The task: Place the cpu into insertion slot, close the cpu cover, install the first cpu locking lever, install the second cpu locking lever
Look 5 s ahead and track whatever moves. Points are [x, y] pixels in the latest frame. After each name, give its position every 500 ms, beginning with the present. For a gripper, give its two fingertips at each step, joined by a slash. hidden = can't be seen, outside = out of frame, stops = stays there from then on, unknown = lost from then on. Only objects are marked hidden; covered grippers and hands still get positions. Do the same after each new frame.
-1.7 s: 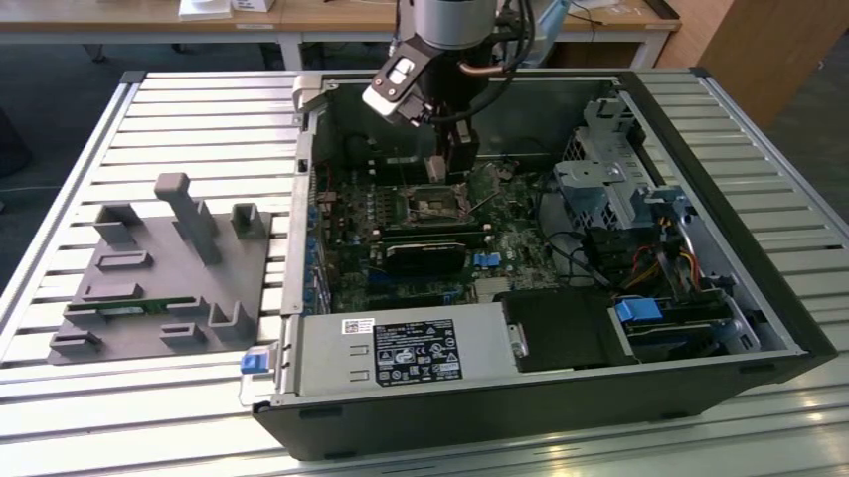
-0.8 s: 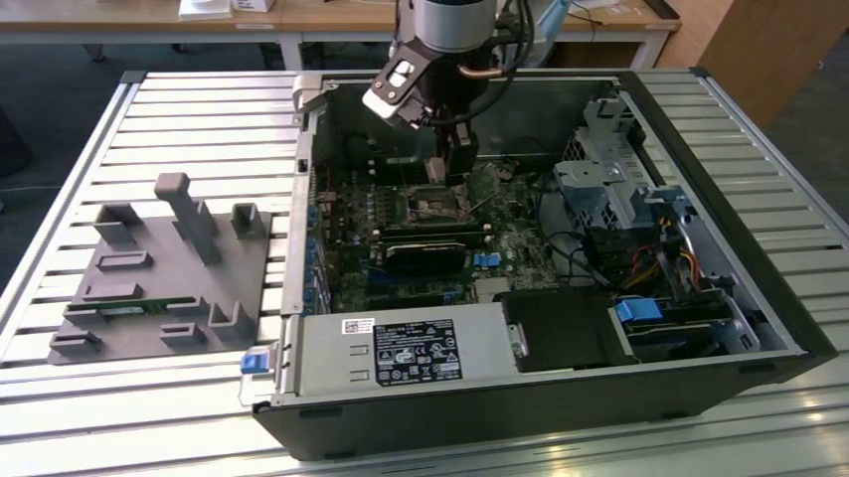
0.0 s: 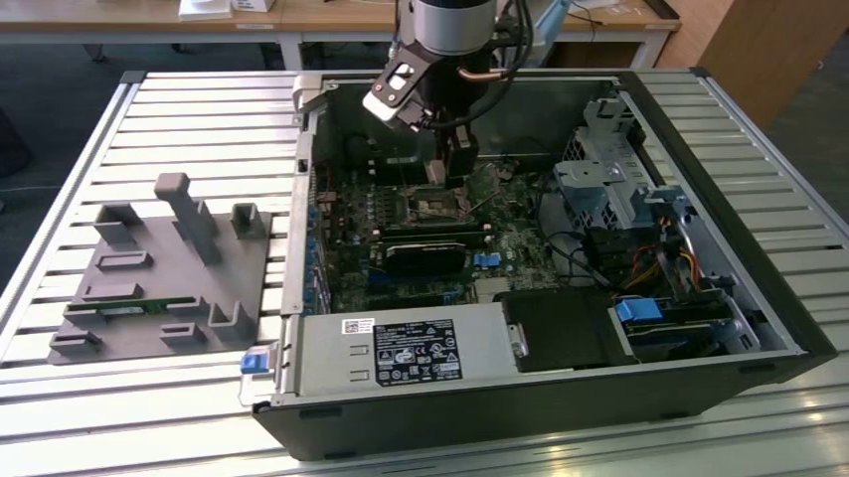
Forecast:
silver cpu chip: [442, 171] [442, 171] [442, 172] [442, 172] [441, 176] [440, 181] [439, 186] [439, 189] stops
gripper: [451, 196]/[444, 172] [451, 196]/[444, 172] [451, 197]/[444, 173] [451, 198]/[444, 174] [450, 201]/[444, 177] [449, 204]/[443, 181] [447, 208]/[441, 185] [446, 212]/[440, 188] stops

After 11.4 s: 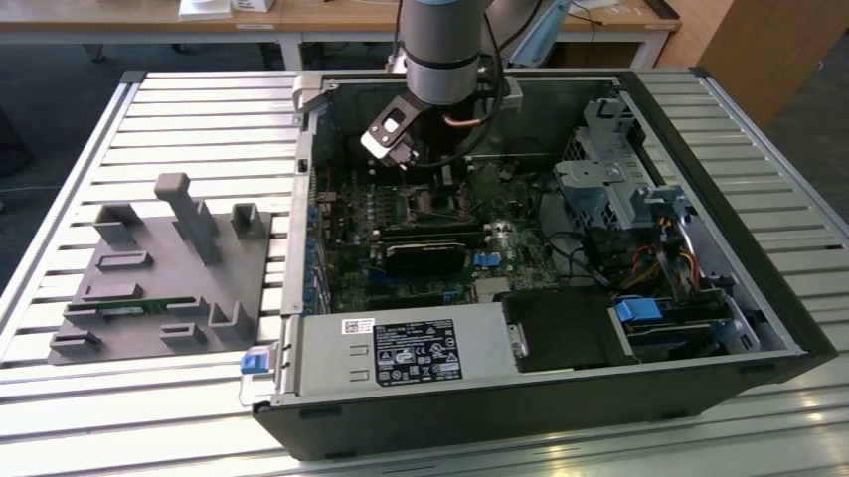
gripper: [439, 215]/[436, 201] [438, 209]/[437, 206] [437, 207]/[437, 206] [437, 206]/[437, 205] [438, 205]/[438, 204] [438, 203]/[438, 203] [438, 200]/[438, 200] [439, 196]/[439, 196] [438, 196]/[438, 196] [440, 201]/[440, 200] [447, 200]/[447, 199]

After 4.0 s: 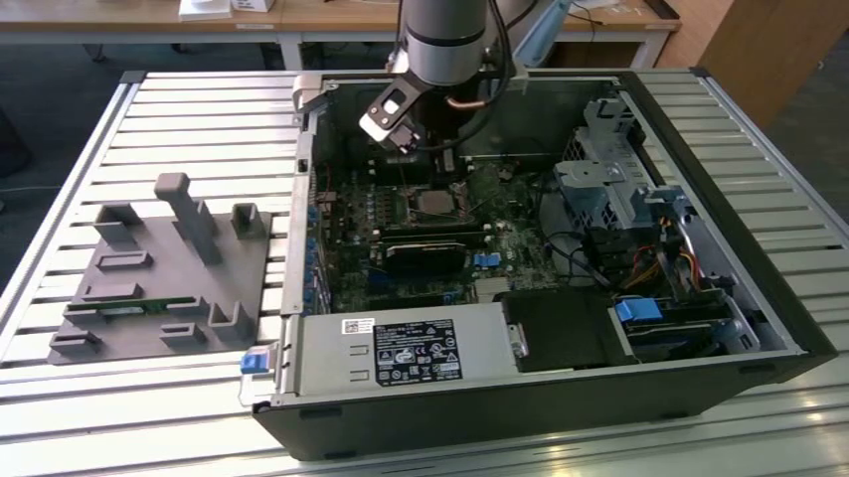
gripper: [438, 196]/[438, 196] [440, 201]/[440, 200] [447, 200]/[447, 199] [448, 193]/[448, 193] [455, 193]/[455, 193] [460, 191]/[460, 191] [467, 189]/[467, 189] [473, 188]/[473, 187] [479, 185]/[479, 185] [487, 185]/[486, 184] [491, 182]/[491, 182]

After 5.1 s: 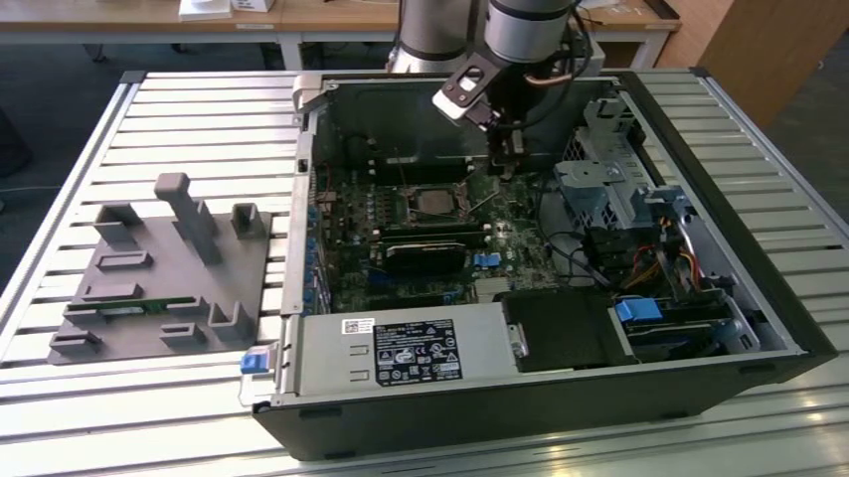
metal cpu socket cover: [482, 189] [482, 189] [482, 189] [482, 189] [482, 189] [479, 188] [475, 186] [469, 185] [463, 183] [454, 183] [442, 186]
gripper: [492, 182]/[492, 181] [498, 180]/[498, 180] [507, 180]/[506, 179] [510, 181]/[510, 180] [508, 184]/[508, 184] [503, 186]/[503, 185] [492, 186]/[492, 186] [484, 187]/[484, 187] [478, 188]/[478, 187] [474, 189]/[473, 188] [470, 190]/[470, 190]

